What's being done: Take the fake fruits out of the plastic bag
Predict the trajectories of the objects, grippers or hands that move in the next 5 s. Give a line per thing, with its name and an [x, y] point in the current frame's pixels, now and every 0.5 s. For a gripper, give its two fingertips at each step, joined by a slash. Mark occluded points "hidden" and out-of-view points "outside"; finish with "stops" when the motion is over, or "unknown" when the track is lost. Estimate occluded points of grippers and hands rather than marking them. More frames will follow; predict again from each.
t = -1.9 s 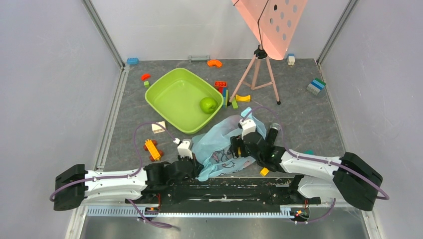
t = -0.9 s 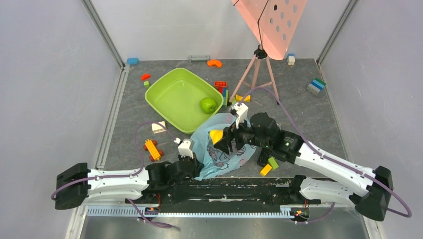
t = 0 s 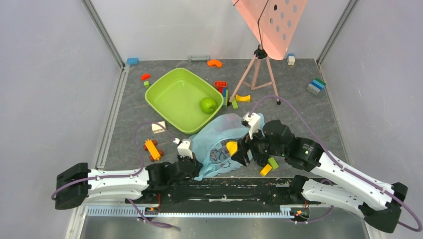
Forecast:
yellow pear: [233, 148] [229, 135] [196, 120] [192, 118] [194, 116] stops
robot's right gripper: [232, 157]/[242, 145] [225, 144]/[235, 132] [191, 124]/[201, 112] [185, 119]/[195, 108] [189, 116]/[198, 105] [190, 120]/[201, 106] [192, 109]/[204, 94] [220, 136]/[232, 120] [234, 158]/[242, 142] [234, 138]/[245, 119] [212, 169]/[219, 151]

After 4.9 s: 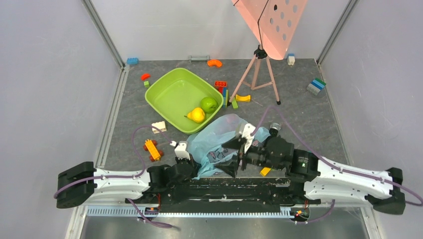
light blue plastic bag: [223, 145] [223, 145] [222, 144] [220, 142] [218, 138] [216, 137] [215, 136] [216, 136] [217, 139] [219, 141] [219, 141]
red apple: hidden hidden hidden hidden [213, 136] [212, 135] [211, 134] [214, 136] [219, 138] [223, 139] [222, 140]
robot's right gripper: [214, 165]/[221, 146] [220, 168]/[229, 156] [222, 153]/[232, 145] [210, 143]/[226, 133] [206, 135]/[223, 127] [204, 133]/[220, 127] [204, 130]/[217, 125] [208, 132]/[220, 127] [214, 140]/[226, 133] [219, 143]/[231, 136] [218, 149]/[227, 139]

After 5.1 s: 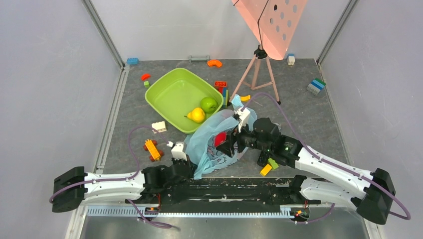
red apple: [221, 140] [208, 123] [186, 106] [182, 96] [190, 93] [194, 96] stops
robot's right gripper: [217, 147]/[226, 137] [206, 132]/[215, 120] [180, 112]/[190, 100] [176, 99]/[187, 90] [185, 94]/[196, 87] [189, 99]/[199, 92] [188, 99]/[200, 90] [184, 81]/[198, 71] [183, 98]/[196, 80] [209, 137]/[218, 122] [218, 147]/[227, 138]

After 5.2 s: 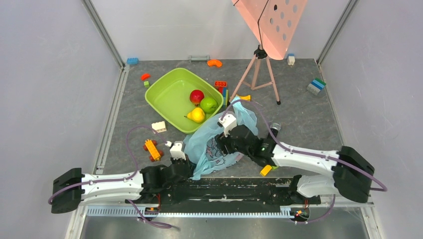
light blue plastic bag: [219, 141] [219, 139] [219, 137] [218, 134] [217, 131] [216, 128] [216, 128] [220, 130] [224, 134] [230, 139] [236, 144]
red apple: [196, 97] [196, 97] [196, 97] [196, 97] [194, 95] [190, 94] [186, 94] stops
robot's left gripper: [195, 164]/[195, 164] [196, 164]/[196, 164] [196, 164]/[196, 164] [196, 164]/[196, 164] [196, 164]/[196, 164] [196, 164]/[196, 164] [196, 164]/[196, 164] [199, 161]/[199, 161] [198, 150]/[204, 152] [208, 123]/[215, 124] [232, 109]/[238, 110]
robot's right gripper: [217, 145]/[227, 137] [218, 142]/[233, 135] [218, 133]/[235, 128] [216, 126]/[233, 122] [214, 119]/[231, 116] [213, 115]/[230, 113] [217, 115]/[228, 113] [227, 122]/[238, 120] [229, 129]/[241, 125] [238, 140]/[253, 133] [237, 141]/[252, 134]

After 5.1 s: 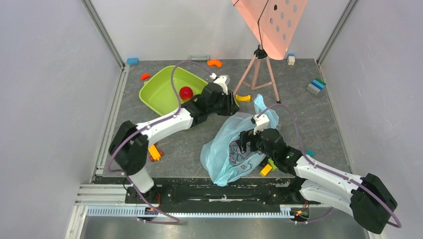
light blue plastic bag: [237, 145] [237, 145] [239, 146] [241, 149] [241, 151] [241, 150] [241, 151] stops
robot's left gripper: [233, 109]/[239, 109] [245, 104]/[250, 105] [240, 113]/[244, 113] [235, 121]/[239, 121] [235, 122]/[238, 123] [236, 124]/[239, 124] [236, 124]/[239, 124] [230, 117]/[234, 117] [219, 114]/[227, 115] [220, 127]/[232, 135] [223, 139]/[236, 150]
robot's right gripper: [237, 141]/[252, 134] [238, 140]/[253, 133] [239, 137]/[254, 132] [234, 139]/[249, 134] [230, 139]/[244, 134] [227, 140]/[240, 136] [229, 139]/[238, 136] [240, 141]/[250, 137] [245, 148]/[256, 142] [242, 148]/[252, 142] [240, 148]/[250, 142]

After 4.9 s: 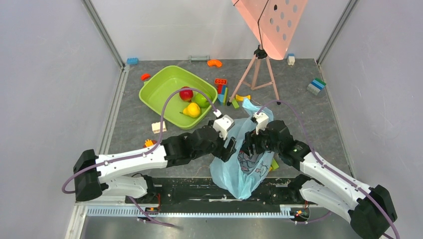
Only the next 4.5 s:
light blue plastic bag: [242, 154] [242, 154] [242, 149] [241, 142] [238, 139] [228, 144] stops
red tomato: hidden hidden hidden [250, 147] [250, 145] [235, 125] [214, 110] [190, 105] [176, 104] [174, 103]
robot's left gripper: [222, 138]/[235, 149] [227, 143]/[240, 155] [229, 144]/[233, 148] [225, 133]/[228, 135] [221, 135]/[224, 137] [203, 141]/[216, 147] [189, 143]/[204, 149] [176, 136]/[192, 141] [171, 139]/[187, 143] [167, 140]/[184, 144]
robot's right gripper: [240, 148]/[250, 142] [240, 147]/[250, 141] [243, 150]/[252, 143] [249, 156]/[258, 148] [252, 153]/[261, 143] [234, 130]/[242, 121] [215, 114]/[223, 105] [191, 110]/[198, 102] [177, 109]/[184, 102] [174, 108]/[184, 98]

